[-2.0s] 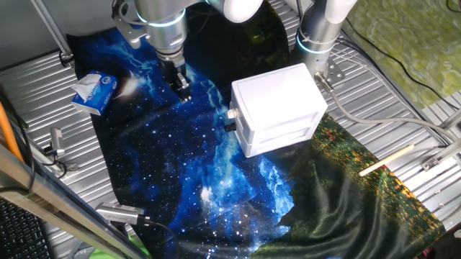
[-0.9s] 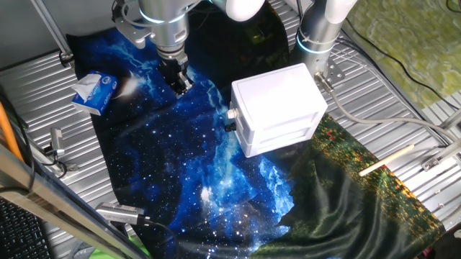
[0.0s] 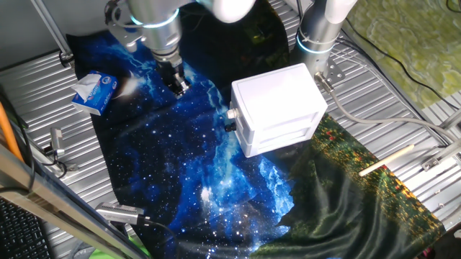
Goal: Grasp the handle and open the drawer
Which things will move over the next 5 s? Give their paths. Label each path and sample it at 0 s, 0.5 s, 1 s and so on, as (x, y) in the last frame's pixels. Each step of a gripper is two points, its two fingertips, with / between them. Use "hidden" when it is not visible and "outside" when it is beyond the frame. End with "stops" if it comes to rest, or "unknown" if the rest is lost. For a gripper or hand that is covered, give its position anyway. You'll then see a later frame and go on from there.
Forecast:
gripper: (178, 97)/(178, 97) (178, 97)/(178, 97) (173, 101)/(173, 101) (166, 103)/(166, 103) (151, 116)/(151, 116) (168, 133)/(168, 133) (182, 132)/(182, 132) stops

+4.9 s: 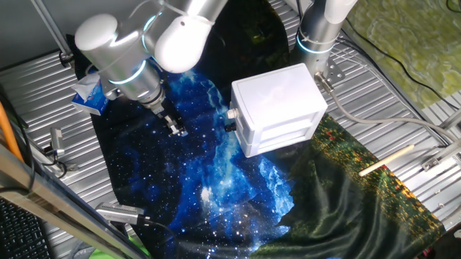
gripper: (185, 134)/(185, 134) (184, 135)/(184, 135) (184, 135)/(184, 135) (185, 134)/(185, 134) (185, 136)/(185, 136) (189, 139)/(189, 138) (202, 140)/(200, 135) (211, 136)/(210, 131) (217, 137)/(214, 129) (222, 136)/(218, 128) (226, 135)/(222, 127)

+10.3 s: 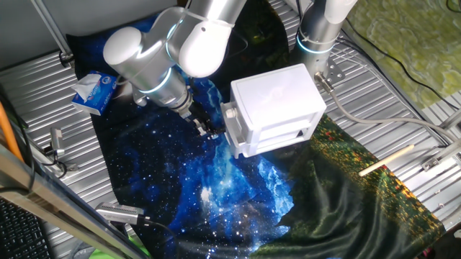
white plastic drawer with black handle: (261, 120) (260, 120) (259, 121) (257, 121) (255, 122) (252, 122) (249, 123) stops
gripper: (215, 136)/(214, 132) (214, 136)/(213, 132) (212, 137)/(211, 133) (211, 137)/(209, 133) (210, 137)/(208, 133) (206, 138)/(205, 134) (201, 137)/(200, 133) stops

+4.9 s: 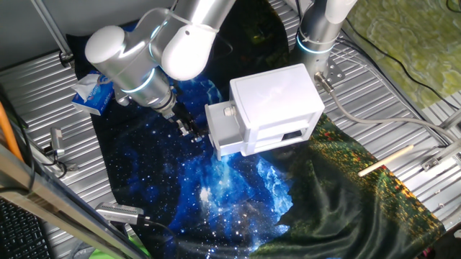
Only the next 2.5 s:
gripper: (198, 138)/(197, 133) (199, 139)/(196, 129) (198, 134)/(195, 125) (197, 125)/(195, 121) (199, 118)/(199, 118) (201, 117)/(201, 117)

